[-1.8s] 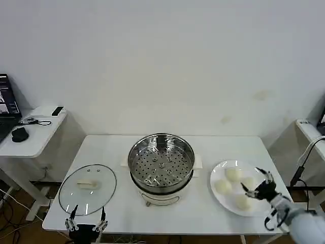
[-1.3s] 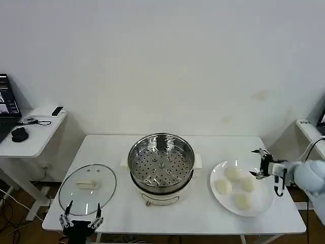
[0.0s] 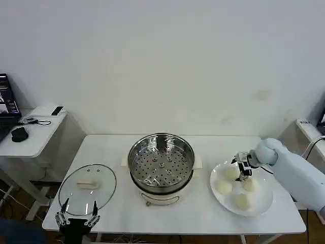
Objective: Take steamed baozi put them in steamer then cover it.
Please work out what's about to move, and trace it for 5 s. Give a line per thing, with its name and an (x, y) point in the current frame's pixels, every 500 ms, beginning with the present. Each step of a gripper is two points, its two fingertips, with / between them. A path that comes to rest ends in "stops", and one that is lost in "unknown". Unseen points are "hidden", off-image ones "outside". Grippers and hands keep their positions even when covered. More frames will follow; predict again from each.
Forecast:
white baozi: (233, 174) (233, 174) (217, 157) (201, 140) (185, 123) (161, 139) (159, 144) (158, 148) stops
robot's left gripper: (73, 197)/(96, 199) (72, 197)/(96, 199) (73, 197)/(97, 199) (74, 195)/(97, 197) (72, 193)/(95, 195) (67, 194)/(91, 196) (66, 195)/(90, 196) (66, 195)/(90, 196) (67, 192)/(91, 195) (75, 188)/(98, 192) (75, 184)/(97, 189)
robot's right gripper: (233, 181)/(230, 166) (233, 180)/(231, 170) (237, 174)/(234, 163) (222, 142)/(220, 131) (183, 132)/(177, 120) (164, 147)/(154, 138) (162, 152)/(151, 146) (164, 154)/(149, 148) (170, 144)/(156, 134) (211, 150)/(201, 135) (235, 183)/(227, 166)

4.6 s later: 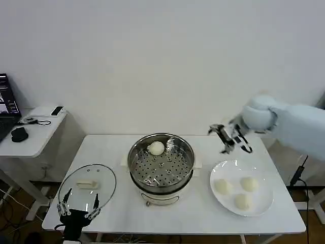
white baozi: (223, 187) (223, 187) (223, 187) (223, 187) (223, 186) (225, 176) (219, 158) (189, 143) (155, 148) (141, 159) (141, 162)
robot's left gripper: (76, 187)/(99, 191) (75, 185)/(97, 189) (74, 184)/(96, 189) (72, 184)/(95, 189) (72, 184)/(95, 188) (72, 183)/(95, 188) (73, 179)/(96, 184) (69, 175)/(93, 180) (66, 174)/(90, 179) stops
robot's right gripper: (219, 157)/(209, 142) (235, 188)/(227, 171) (233, 198)/(227, 181) (227, 196)/(222, 181) (226, 194)/(222, 182) (227, 189)/(224, 177) (224, 164)/(222, 152) (188, 147)/(186, 135) (152, 157)/(151, 145) (142, 168)/(141, 154) (146, 166)/(145, 150)

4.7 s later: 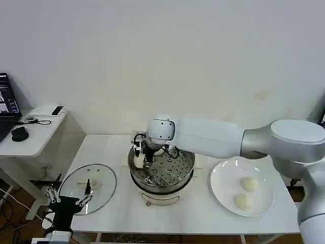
white baozi: (243, 202) (243, 202) (243, 202) (243, 202) (243, 202) (243, 202) (243, 202) (242, 200) (240, 175) (214, 142) (178, 143)
robot's left gripper: (65, 173)/(90, 178) (68, 172)/(92, 177) (74, 172)/(97, 178) (76, 174)/(99, 180) (76, 178)/(98, 184) (74, 178)/(97, 183) (74, 178)/(97, 183) (73, 178)/(96, 183) (74, 176)/(97, 182) (70, 175)/(94, 181) (64, 176)/(88, 181)
robot's right gripper: (141, 170)/(141, 154) (158, 160)/(156, 144) (203, 158)/(199, 141) (239, 182)/(234, 164) (250, 204)/(243, 187) (246, 211)/(239, 194) (245, 212)/(239, 196) (243, 208)/(239, 195) (240, 184)/(236, 171) (213, 145)/(210, 132) (178, 151)/(171, 139)

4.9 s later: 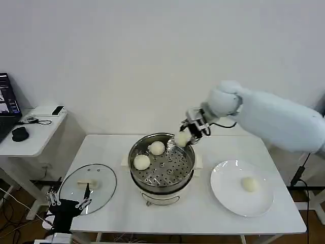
white baozi: (182, 139) (161, 162) (161, 172) (160, 178) stops
white baozi: (249, 184) (249, 184) (249, 184) (249, 184) (249, 184) (249, 184) (249, 184) (249, 184) (249, 184) (250, 183) (239, 172)
robot's left gripper: (66, 176)/(90, 181) (60, 177)/(85, 182) (58, 178)/(83, 182) (58, 177)/(83, 182) (60, 173)/(85, 178) (68, 171)/(92, 177) (73, 172)/(95, 178) stops
robot's right gripper: (183, 148)/(177, 135) (165, 172)/(155, 161) (163, 184)/(152, 174) (167, 183)/(152, 172) (177, 159)/(165, 144) (220, 162)/(212, 145) (249, 181)/(243, 164) (257, 190)/(252, 174) (253, 193)/(249, 179) (249, 191)/(246, 180) (247, 180)/(245, 169)

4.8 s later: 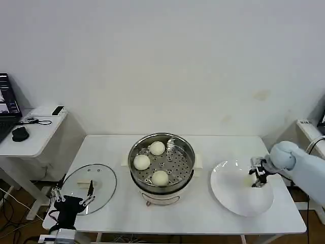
white baozi: (250, 180) (222, 160) (195, 139) (184, 144) (178, 154) (176, 159) stops
robot's left gripper: (70, 173)/(93, 179) (72, 171)/(95, 177) (69, 171)/(92, 176) (68, 170)/(92, 175) (68, 171)/(92, 176) (68, 172)/(92, 177) (69, 172)/(92, 176) (70, 174)/(92, 179) (64, 179)/(80, 188) (77, 185)/(84, 195) (85, 183)/(89, 193)
robot's right gripper: (250, 188)/(247, 177) (234, 161)/(232, 149) (195, 142)/(194, 129) (175, 157)/(174, 144) (174, 166)/(173, 153) (174, 165)/(174, 149) (169, 150)/(173, 132) (175, 131)/(186, 116) (224, 131)/(243, 125) (251, 150)/(273, 147) (260, 158)/(284, 156)

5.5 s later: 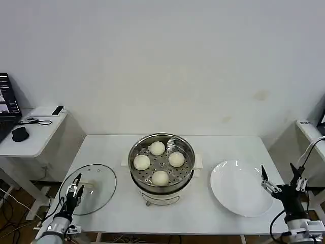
glass lid with cream handle: (87, 190) (87, 190) (87, 188) (80, 182) (73, 176) (84, 166) (105, 154) (127, 151) (146, 153) (159, 157) (161, 159)
robot's left gripper: (84, 176)/(86, 186) (85, 170)/(87, 180) (88, 173)/(88, 173) (88, 172)/(88, 172) (76, 165)/(76, 165) (72, 149)/(72, 149) (104, 138)/(104, 138) (127, 133)/(127, 133) (151, 135)/(151, 135) (161, 140)/(161, 140) (165, 143)/(165, 143)
robot's right gripper: (265, 163)/(290, 161) (266, 165)/(290, 164) (265, 165)/(290, 164) (263, 166)/(287, 164) (260, 165)/(284, 163) (256, 167)/(279, 164) (250, 169)/(273, 165) (238, 170)/(260, 166) (229, 172)/(250, 167) (227, 172)/(247, 167) (226, 173)/(246, 168)

